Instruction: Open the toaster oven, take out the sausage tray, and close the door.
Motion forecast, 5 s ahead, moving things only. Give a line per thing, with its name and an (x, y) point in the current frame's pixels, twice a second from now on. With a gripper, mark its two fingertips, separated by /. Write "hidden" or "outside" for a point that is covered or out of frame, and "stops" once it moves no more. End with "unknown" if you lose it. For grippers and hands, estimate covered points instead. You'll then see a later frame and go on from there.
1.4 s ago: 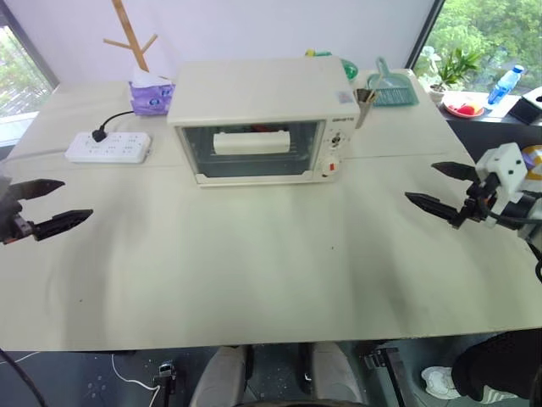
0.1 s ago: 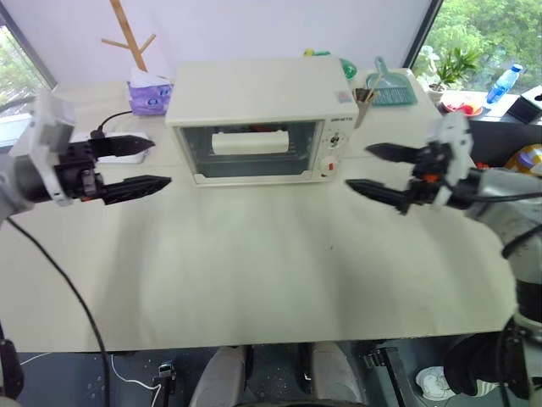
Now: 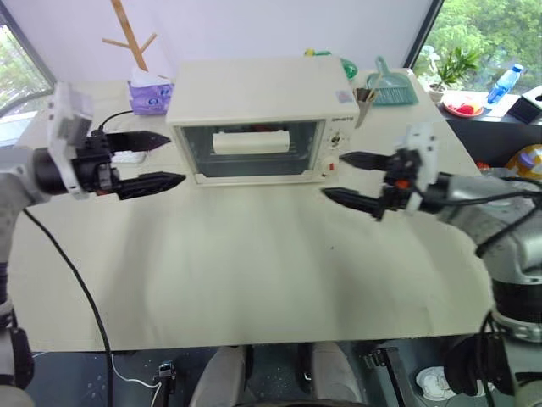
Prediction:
cream toaster oven: (262, 117) (261, 117) (260, 116) (259, 116) (259, 116) (259, 116) (261, 116) (264, 118) (270, 124) (273, 121) (273, 119)
glass oven door with white handle: (250, 153) (249, 155) (249, 157) (248, 163) (249, 172) (250, 175) (251, 179) (256, 189) (262, 198) (264, 187) (264, 183)
metal baking tray: (251, 140) (250, 140) (249, 139) (249, 139) (249, 139) (249, 139) (250, 139) (254, 141) (260, 154) (261, 146) (261, 141)
left gripper: (172, 140)/(187, 176) (177, 136)/(193, 171) (182, 132)/(199, 166) (193, 131)/(208, 159) (209, 140)/(215, 149) (212, 151)/(217, 154) (215, 165)/(220, 164) (220, 180)/(224, 178) (220, 189)/(225, 187) (214, 178)/(218, 174) (213, 173)/(218, 170)
right gripper: (339, 157)/(320, 190) (312, 157)/(296, 192) (285, 158)/(271, 193) (270, 164)/(256, 200) (268, 177)/(253, 211) (272, 180)/(259, 212) (305, 196)/(291, 232) (339, 184)/(321, 219) (354, 172)/(333, 202) stops

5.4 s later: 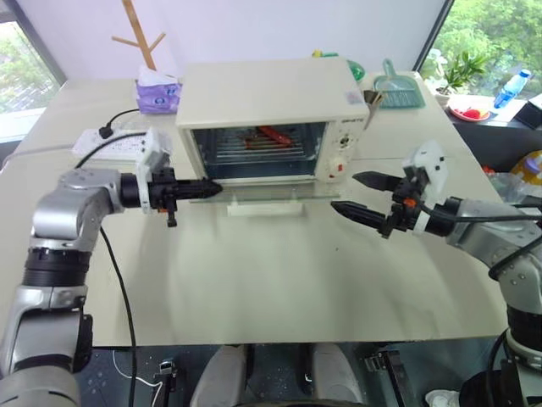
cream toaster oven: (272, 119) (274, 119) (272, 119) (274, 119) (270, 119) (266, 118) (254, 118) (246, 119) stops
glass oven door with white handle: (264, 192) (266, 210) (265, 213) (266, 215) (264, 215) (261, 215) (253, 216) (248, 217) stops
metal baking tray: (260, 141) (263, 141) (261, 141) (262, 141) (259, 141) (255, 141) (245, 141) (238, 142) (237, 142) (237, 150) (236, 156)
red sausage: (275, 135) (278, 135) (276, 135) (277, 135) (273, 135) (269, 134) (260, 134) (253, 135) (252, 135) (253, 143) (253, 148)
left gripper: (218, 188)/(224, 187) (228, 208)/(232, 206) (193, 188)/(204, 201) (157, 171)/(176, 195) (168, 170)/(189, 195) (184, 159)/(202, 185) (197, 155)/(212, 180) stops
right gripper: (352, 176)/(330, 203) (354, 176)/(331, 202) (355, 176)/(333, 202) (353, 174)/(331, 201) (305, 159)/(284, 194) (261, 143)/(254, 182) (253, 144)/(252, 175) (253, 150)/(252, 169) (253, 154)/(253, 163) (254, 159)/(254, 175) (250, 160)/(251, 184)

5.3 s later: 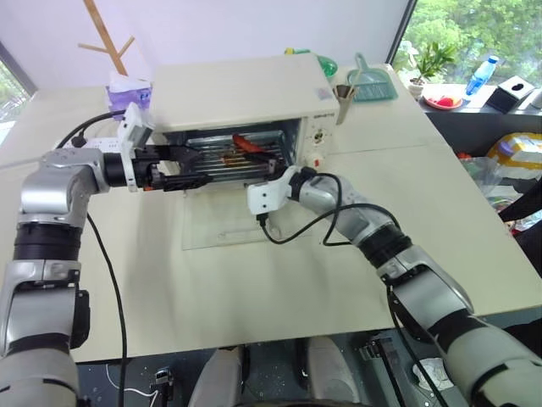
metal baking tray: (236, 156) (236, 153) (236, 152) (235, 151) (235, 151) (234, 150) (242, 160) (248, 174) (252, 186) (255, 194) (253, 197)
red sausage: (252, 148) (252, 145) (252, 143) (251, 143) (251, 143) (250, 139) (257, 150) (262, 161) (265, 169) (265, 174) (263, 175)
left gripper: (200, 153)/(213, 178) (200, 151)/(214, 176) (201, 151)/(214, 175) (201, 149)/(215, 172) (201, 146)/(215, 170) (202, 146)/(215, 170) (206, 144)/(220, 169) (208, 143)/(220, 166) (205, 142)/(217, 164) (196, 154)/(205, 167) (187, 216)/(191, 216)
right gripper: (243, 155)/(244, 185) (239, 154)/(241, 181) (244, 153)/(245, 178) (242, 155)/(243, 173) (239, 157)/(241, 169) (239, 156)/(241, 162) (245, 168)/(247, 173) (254, 182)/(256, 186) (262, 193)/(264, 198) (268, 200)/(269, 205) (267, 202)/(269, 207)

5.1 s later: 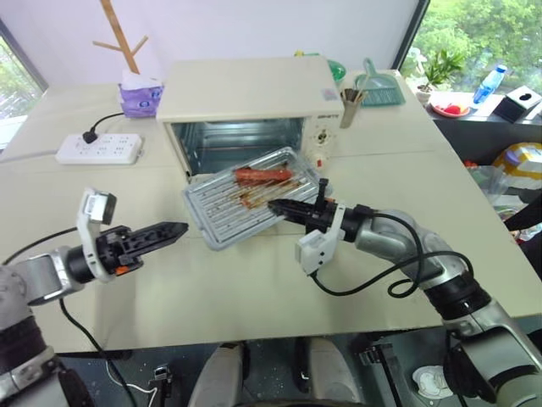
cream toaster oven: (250, 118) (251, 118) (253, 118) (254, 118) (255, 118) (259, 117) (262, 116) stops
glass oven door with white handle: (246, 207) (248, 207) (249, 207) (249, 207) (250, 207) (252, 207) (254, 207) (254, 194) (253, 168) (253, 155) (254, 149)
metal baking tray: (252, 198) (248, 202) (246, 206) (242, 204) (237, 204) (173, 220) (108, 234) (75, 240) (106, 239) (177, 243) (236, 243)
red sausage: (263, 176) (259, 179) (256, 182) (253, 189) (250, 201) (202, 224) (145, 234) (111, 236) (140, 239) (205, 247) (257, 254)
left gripper: (185, 228)/(189, 226) (209, 225)/(213, 220) (230, 222)/(235, 216) (227, 224)/(232, 221) (223, 225)/(227, 221) (171, 241)/(174, 237) (117, 257)/(118, 253) (88, 264)/(87, 260) (113, 262)/(113, 258) (169, 262)/(172, 258) (216, 257)/(220, 254)
right gripper: (267, 203)/(268, 207) (264, 206)/(265, 210) (261, 209)/(263, 214) (268, 207)/(269, 223) (277, 204)/(277, 236) (315, 198)/(306, 229) (327, 201)/(319, 220) (311, 198)/(311, 201) (314, 183)/(313, 195) (339, 209)/(333, 241) (357, 226)/(347, 266)

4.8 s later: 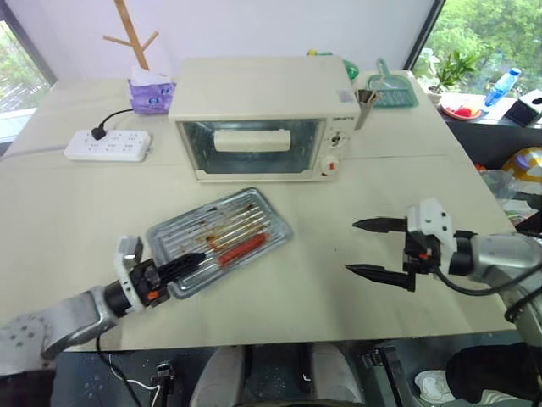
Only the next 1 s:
metal baking tray: (219, 242) (262, 245) (259, 241)
red sausage: (242, 248) (279, 261) (279, 258)
left gripper: (203, 258)/(207, 255) (236, 255)/(240, 253) (225, 239)/(230, 236)
right gripper: (351, 225)/(344, 265) (365, 229)/(351, 268) (366, 228)/(351, 266)

